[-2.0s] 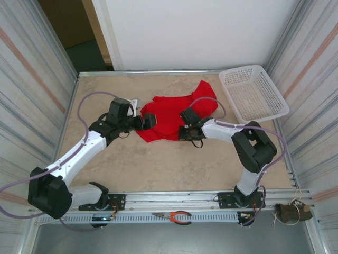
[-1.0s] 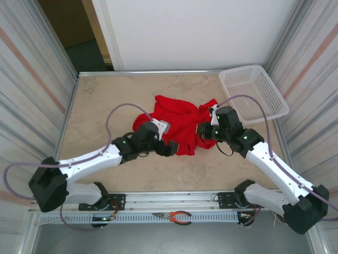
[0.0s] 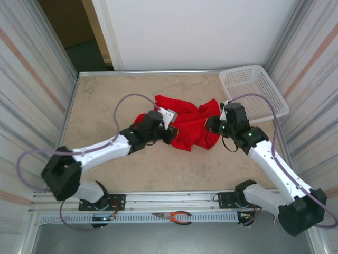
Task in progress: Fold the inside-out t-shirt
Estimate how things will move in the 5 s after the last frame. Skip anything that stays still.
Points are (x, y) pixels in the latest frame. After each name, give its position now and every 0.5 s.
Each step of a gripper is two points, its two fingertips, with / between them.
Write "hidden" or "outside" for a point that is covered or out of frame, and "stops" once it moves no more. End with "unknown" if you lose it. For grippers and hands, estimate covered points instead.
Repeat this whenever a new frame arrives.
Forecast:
robot's left gripper: (178, 130)/(178, 131) (178, 130)/(178, 130) (176, 126)/(177, 126) (166, 114)/(167, 114) (159, 115)/(165, 113) (166, 129)/(176, 131) (181, 131)/(181, 131) (177, 127)/(177, 127) (175, 124)/(175, 124) (174, 122)/(174, 122) (164, 117)/(167, 118)
robot's right gripper: (207, 122)/(207, 123) (196, 125)/(207, 127) (180, 140)/(191, 138) (184, 129)/(184, 129) (185, 128)/(185, 128) (185, 127)/(185, 127) (192, 125)/(192, 125) (189, 125)/(196, 127) (186, 130)/(196, 129) (179, 123)/(179, 123) (182, 115)/(182, 115)

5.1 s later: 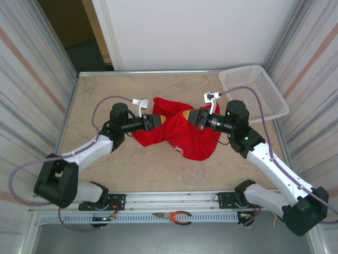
robot's left gripper: (161, 119)/(165, 119) (168, 123)/(174, 127) (175, 119)/(180, 122) (182, 122)/(182, 122) (177, 116)/(177, 116) (174, 114)/(174, 114) (163, 114)/(166, 114) (171, 126)/(175, 129) (176, 120)/(181, 123) (177, 113)/(177, 113) (176, 109)/(176, 109)
robot's right gripper: (184, 113)/(184, 113) (184, 113)/(184, 113) (183, 115)/(183, 115) (189, 118)/(195, 120) (194, 124)/(202, 125) (189, 124)/(189, 124) (188, 121)/(189, 121) (188, 123)/(188, 123) (187, 122)/(188, 122) (189, 121)/(189, 120) (198, 115)/(207, 116)

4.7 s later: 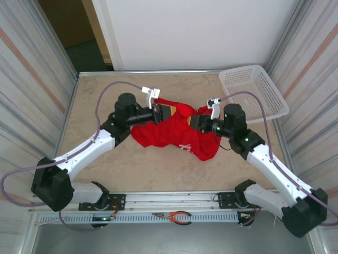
red t-shirt: (179, 128) (180, 128) (180, 128) (180, 128) (180, 128) (188, 119) (191, 124) stops
robot's left gripper: (176, 110)/(176, 110) (176, 109)/(176, 109) (176, 110)/(176, 110) (176, 109)/(176, 109) (176, 108)/(176, 108) (150, 102)/(155, 101) (146, 144)/(154, 141) (161, 150)/(171, 147) (175, 149)/(183, 147) (172, 153)/(180, 151) (174, 152)/(174, 152)
robot's right gripper: (188, 119)/(193, 118) (201, 113)/(210, 115) (182, 124)/(192, 122) (186, 120)/(192, 117) (176, 120)/(180, 118) (207, 96)/(207, 96) (213, 99)/(213, 99) stops

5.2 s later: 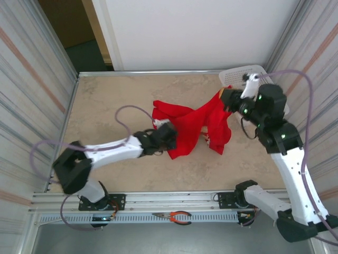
red t-shirt: (193, 122) (189, 92) (187, 86) (187, 75) (181, 67) (178, 74) (178, 104) (177, 119) (174, 124) (172, 127) (172, 128)
robot's left gripper: (172, 141)/(172, 141) (111, 69)/(111, 69) (109, 52)/(109, 52) (83, 26)/(83, 26) (105, 28)/(105, 28) (92, 4)/(92, 4) (118, 105)/(118, 105) (121, 128)/(121, 128) (119, 135)/(119, 135) (112, 141)/(117, 136) (124, 121)/(130, 113)
robot's right gripper: (223, 89)/(223, 89) (267, 51)/(267, 51) (267, 40)/(267, 40) (284, 24)/(284, 24) (226, 23)/(226, 23) (247, 3)/(247, 3) (203, 134)/(203, 134) (213, 156)/(213, 156) (212, 157)/(212, 157) (216, 138)/(224, 141) (208, 124)/(218, 127)

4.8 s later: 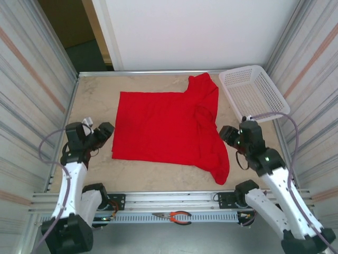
red t-shirt: (172, 128) (172, 128) (172, 127) (168, 127) (164, 127) stops
robot's left gripper: (108, 134)/(114, 127) (129, 118)/(136, 111) (129, 120)/(135, 111) (121, 120)/(127, 111) (120, 121)/(126, 112) (119, 121)/(125, 112) (118, 122)/(124, 113) (117, 122)/(123, 113) (112, 123)/(117, 113) (111, 122)/(116, 111) (119, 114)/(124, 105)
robot's right gripper: (223, 130)/(232, 134) (195, 114)/(206, 115) (200, 112)/(206, 112) (218, 109)/(218, 109) (189, 105)/(196, 106) (192, 110)/(192, 110) (215, 106)/(217, 106) (207, 121)/(216, 123) (206, 130)/(213, 134) (211, 116)/(218, 121) (202, 117)/(209, 121)

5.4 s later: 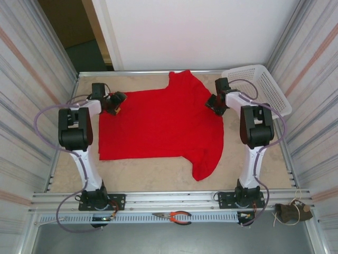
robot's left gripper: (120, 108)/(126, 99) (113, 107)/(119, 98) (107, 135)/(114, 125) (106, 140)/(113, 130) (100, 145)/(109, 134) (98, 146)/(107, 137) (99, 142)/(107, 135) (105, 140)/(105, 140) (102, 135)/(102, 135) (101, 138)/(104, 136) (100, 143)/(105, 138)
robot's right gripper: (207, 106)/(214, 110) (205, 122)/(213, 125) (203, 159)/(211, 160) (200, 172)/(206, 171) (205, 167)/(205, 167) (210, 162)/(210, 162) (212, 165)/(212, 165) (210, 163)/(216, 164) (206, 150)/(213, 152) (200, 152)/(202, 153) (201, 150)/(201, 150)

